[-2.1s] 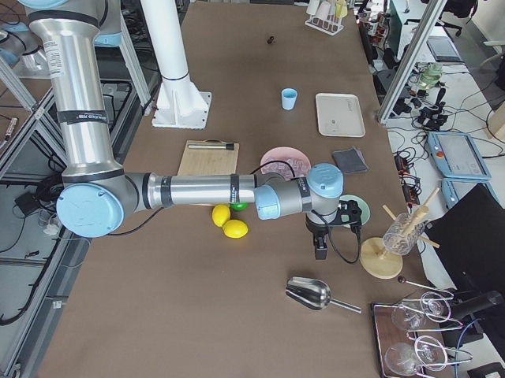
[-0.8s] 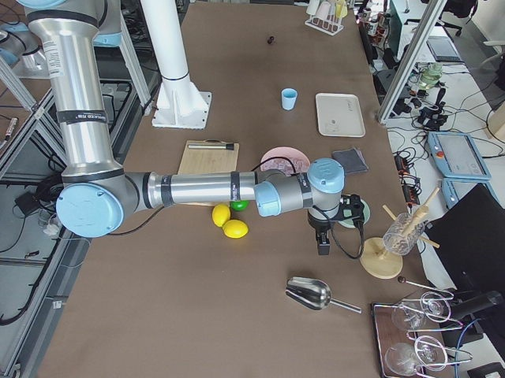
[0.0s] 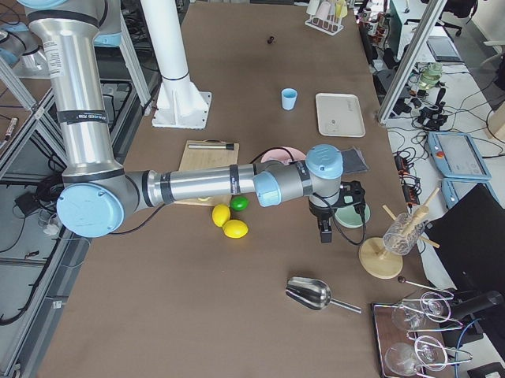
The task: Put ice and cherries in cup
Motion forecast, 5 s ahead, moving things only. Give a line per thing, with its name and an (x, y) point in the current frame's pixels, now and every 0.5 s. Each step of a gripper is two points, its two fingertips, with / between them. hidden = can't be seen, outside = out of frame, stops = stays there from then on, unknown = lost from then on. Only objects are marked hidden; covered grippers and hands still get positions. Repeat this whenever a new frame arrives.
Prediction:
clear ice cube: hidden hidden (279, 169) (279, 169) (279, 169) (279, 169) (279, 169) (279, 169) (279, 169) (288, 163) (296, 143)
robot's right gripper: (321, 210)/(326, 235) (321, 183)/(328, 206) (304, 153)/(309, 172) (288, 147)/(293, 163) (281, 151)/(285, 164) (279, 157)/(283, 170) (278, 160)/(281, 172) (277, 162)/(279, 173) (277, 164)/(277, 169) (285, 159)/(286, 164) (299, 142)/(300, 147)

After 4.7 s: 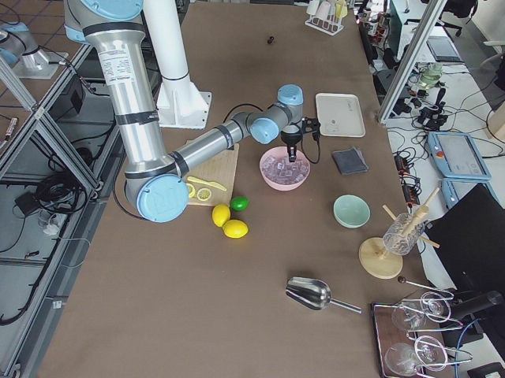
clear ice cube: (292, 161) (298, 134) (298, 117) (294, 105) (290, 96) hidden hidden hidden hidden hidden hidden
robot's left gripper: outside outside/(309, 4) (311, 0)/(308, 7) (311, 0)/(308, 7) (310, 2)/(306, 8) stops
robot's right gripper: (290, 157)/(291, 162) (302, 132)/(302, 137) (296, 106)/(295, 111) (287, 92)/(287, 97) (296, 88)/(296, 93) (299, 84)/(299, 88) (297, 85)/(297, 90) (297, 77)/(299, 91) (306, 95)/(308, 112) (309, 115)/(310, 132) (300, 144)/(300, 160)

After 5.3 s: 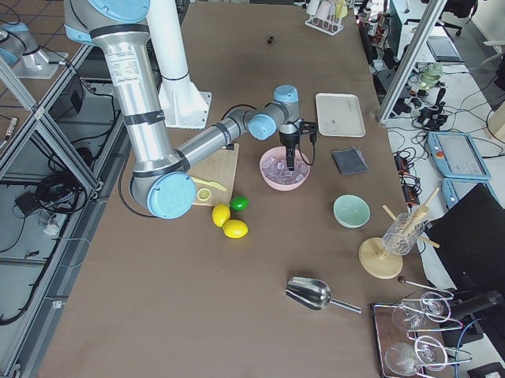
clear ice cube: (280, 172) (280, 172) (280, 172) (280, 171) (282, 165) (291, 138) (300, 111) (302, 100) (300, 96) (298, 93) (296, 93)
robot's right gripper: (294, 154)/(293, 169) (286, 160)/(285, 169) (282, 160)/(282, 168) (281, 163)/(280, 171) (282, 161)/(282, 166) (293, 141)/(292, 147) (304, 106)/(303, 112) (302, 94)/(302, 99) (302, 88)/(302, 93) (299, 88)/(299, 93) (295, 88)/(295, 93)

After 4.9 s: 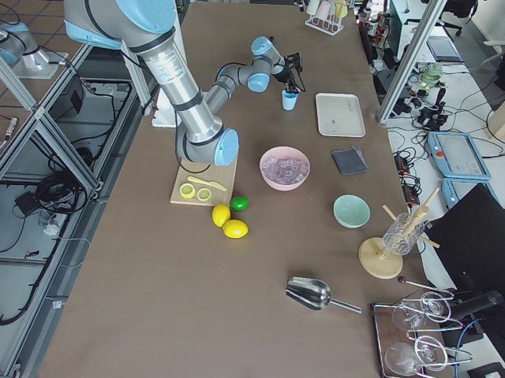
robot's right gripper: (295, 88)/(296, 93) (291, 86)/(292, 91) (289, 81)/(291, 92) (291, 78)/(294, 93) (291, 84)/(293, 100) (293, 111)/(294, 126) (293, 136)/(293, 150) (286, 153)/(285, 167) (279, 162)/(278, 175) (275, 166)/(274, 175) (271, 171)/(271, 177)

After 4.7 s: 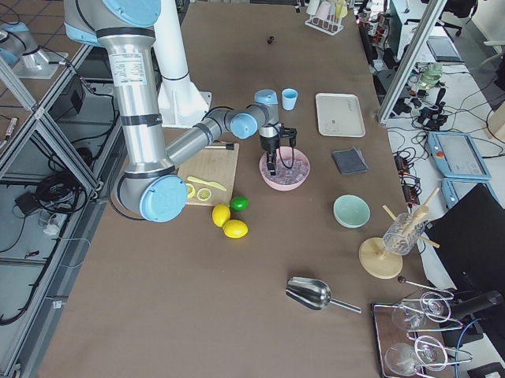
clear ice cube: (273, 174) (274, 172) (276, 170) (277, 169) (294, 137) (304, 113) (302, 105) (300, 97) (298, 91) (296, 89) hidden
robot's left gripper: (301, 6)/(297, 12) (302, 6)/(298, 12) (302, 7)/(298, 13) (302, 8)/(297, 14) (301, 10)/(296, 16) (301, 12)/(296, 18) (300, 16)/(295, 21) stops
robot's right gripper: (274, 169)/(273, 175) (271, 171)/(270, 177) (271, 170)/(270, 173) (279, 165)/(278, 169) (298, 136)/(298, 140) (307, 105)/(307, 109) (303, 88)/(303, 92) (300, 88)/(301, 92) (299, 87)/(300, 91) (297, 85)/(298, 89) (293, 87)/(294, 91)

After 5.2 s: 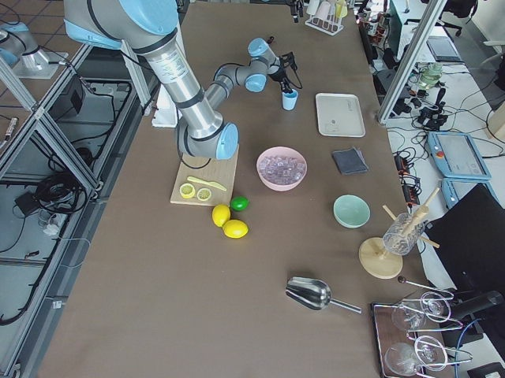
robot's left gripper: (300, 17)/(295, 22) (300, 17)/(295, 22) (301, 17)/(296, 23) (299, 17)/(294, 23) (295, 13)/(290, 20) (289, 15)/(285, 22) (285, 22)/(280, 29) (278, 28)/(273, 34) (274, 32)/(269, 37) stops
robot's right gripper: (290, 87)/(291, 91) (289, 79)/(292, 94) (306, 94)/(311, 110) (322, 129)/(330, 146) (321, 168)/(328, 188) (316, 192)/(323, 214) (315, 195)/(322, 217) (316, 197)/(323, 219) (317, 202)/(325, 224) (314, 206)/(322, 228) (315, 208)/(323, 229)

